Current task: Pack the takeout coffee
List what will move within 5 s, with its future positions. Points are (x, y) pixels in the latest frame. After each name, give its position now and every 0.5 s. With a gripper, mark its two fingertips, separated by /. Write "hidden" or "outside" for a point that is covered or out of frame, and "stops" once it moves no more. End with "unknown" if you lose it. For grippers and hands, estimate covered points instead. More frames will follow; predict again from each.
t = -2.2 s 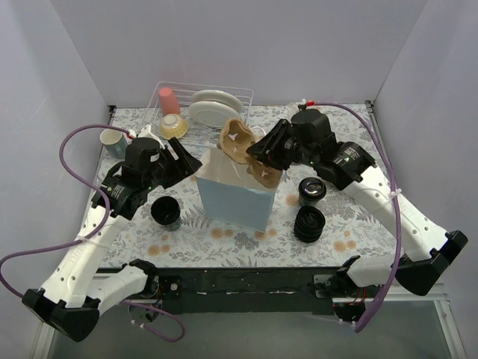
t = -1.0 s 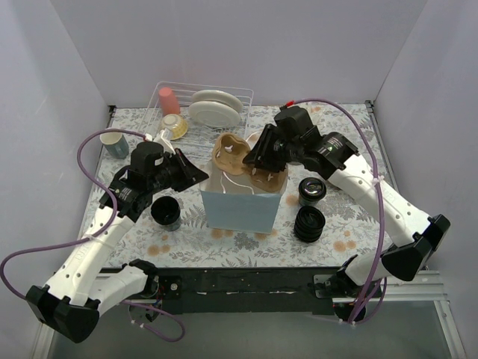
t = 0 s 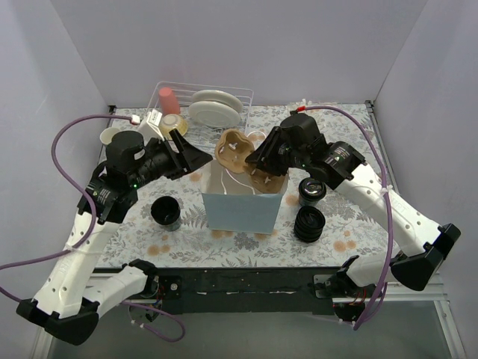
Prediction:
light blue paper bag: (243, 196) (243, 196) (243, 196) (245, 197) (249, 200) (251, 200) (254, 200) (258, 200) (259, 200) (260, 201) (256, 200)
brown pulp cup carrier: (249, 162) (248, 163) (247, 164) (248, 168) (250, 176) (251, 178) (253, 183) (257, 188) (258, 194) stops
robot's left gripper: (200, 161)/(212, 156) (210, 176)/(220, 169) (215, 181)/(224, 171) (214, 178)/(223, 169) (202, 177)/(211, 171) (208, 179)/(211, 177) (214, 178)/(215, 178) (216, 180)/(217, 180) (220, 183)/(221, 182) (218, 186)/(220, 185) (214, 181)/(215, 181)
robot's right gripper: (248, 159)/(255, 164) (247, 161)/(254, 166) (246, 163)/(253, 168) (248, 169)/(255, 174) (249, 176)/(256, 180) (249, 177)/(257, 180) (251, 184)/(259, 186) (257, 190)/(265, 191) (257, 198)/(266, 199) (249, 196)/(267, 196) (239, 175)/(254, 175)

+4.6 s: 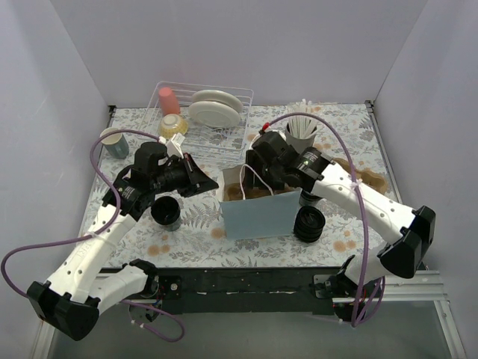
light blue paper bag: (259, 201) (254, 199) (253, 199) (253, 199) (253, 199) (253, 199) (253, 199) (252, 196) (251, 189) (251, 188) (249, 193)
robot's left gripper: (217, 185)/(218, 184) (213, 180)/(215, 179) (206, 172)/(218, 165) (213, 177)/(217, 175) (213, 178)/(217, 175) (209, 177)/(220, 171) (211, 177)/(217, 174) (213, 169)/(214, 168) (213, 172)/(215, 171) (213, 167)/(215, 166) (206, 167)/(216, 162)
robot's right gripper: (244, 185)/(263, 186) (233, 177)/(246, 176) (227, 187)/(235, 183) (235, 197)/(241, 194) (246, 208)/(251, 205) (244, 184)/(255, 178) (269, 164)/(287, 161) (279, 174)/(297, 171) (288, 176)/(296, 175) (287, 171)/(287, 171) (277, 168)/(283, 168)

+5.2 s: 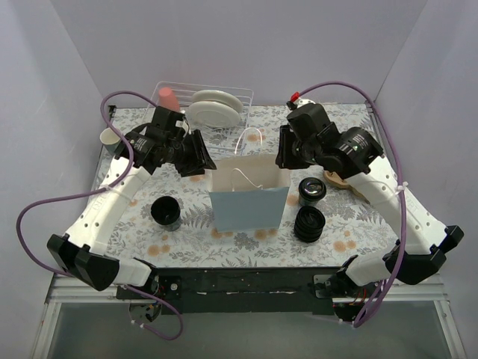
light blue paper bag: (249, 192) (249, 192) (251, 182) (249, 188) stops
robot's left gripper: (205, 171)/(215, 167) (209, 169)/(212, 168) (213, 161)/(214, 161) (214, 167)/(215, 168) (215, 175)/(216, 176) (213, 176)/(215, 177) stops
robot's right gripper: (277, 161)/(284, 160) (281, 158)/(289, 157) (318, 140)/(336, 140) (309, 178)/(332, 177) (305, 184)/(326, 182) (304, 185)/(324, 183) (303, 185)/(322, 182) (305, 184)/(327, 181) (304, 184)/(326, 182) stops

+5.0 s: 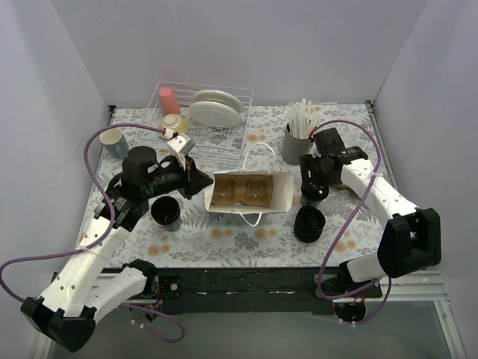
light blue paper bag: (249, 191) (249, 191) (250, 191) (251, 191) (252, 191) (249, 204) (249, 206) (249, 206) (249, 201) stops
brown pulp cup carrier: (242, 191) (242, 191) (244, 192) (245, 193) (245, 194) (244, 200) (243, 200) (243, 200) (243, 199) (244, 197) (244, 194)
black lidded coffee cup: (314, 193) (313, 137) (300, 127) (278, 160) (256, 193) (248, 206) (245, 206) (245, 205) (249, 202) hidden hidden
robot's left gripper: (213, 179)/(214, 180) (213, 179)/(214, 180) (215, 179)/(216, 179) (215, 179)/(216, 179) (215, 178)/(216, 179) (194, 177)/(210, 183) (199, 200)/(212, 204) (202, 203)/(211, 207) (210, 200)/(211, 201) (213, 197)/(214, 198) (214, 203)/(215, 205)
robot's right gripper: (305, 186)/(325, 184) (310, 137)/(332, 130) (305, 135)/(322, 115) (271, 181)/(279, 158) (256, 202)/(265, 178) (247, 217)/(255, 193) (243, 218)/(251, 194) (242, 215)/(252, 192) (243, 212)/(251, 188) (254, 211)/(256, 188) (259, 208)/(261, 186)

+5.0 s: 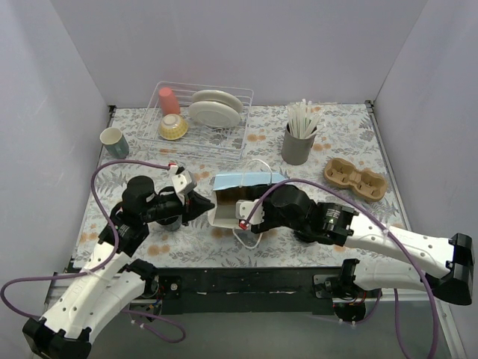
robot's right gripper: (260, 209)/(261, 188) (252, 201)/(250, 181) (250, 198)/(248, 178) (251, 199)/(249, 179) (256, 197)/(254, 177) (261, 195)/(258, 175) (261, 197)/(257, 178) (263, 195)/(259, 177) (262, 195)/(258, 176) (260, 193)/(256, 174) (257, 191)/(253, 173)

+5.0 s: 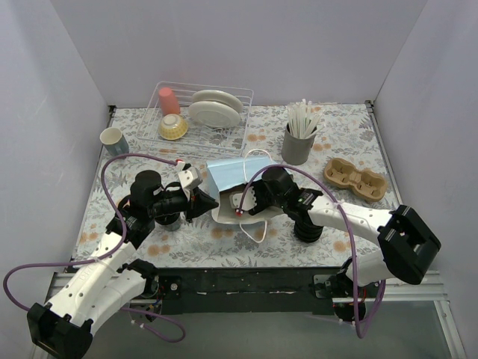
robot's left gripper: (219, 203)/(219, 204) (219, 203)/(220, 204) (221, 198)/(221, 199) (222, 197)/(222, 198) (220, 195)/(221, 196) (213, 190)/(219, 194) (202, 170)/(221, 182) (192, 165)/(214, 175) (183, 171)/(207, 174) stops
robot's right gripper: (257, 191)/(253, 173) (257, 196)/(252, 172) (254, 197)/(250, 172) (249, 187)/(247, 161) (251, 181)/(253, 152) (249, 153)/(264, 127) (265, 127)/(288, 112) (324, 115)/(335, 115) (321, 118)/(330, 120) (320, 120)/(326, 121) (325, 122)/(325, 122)

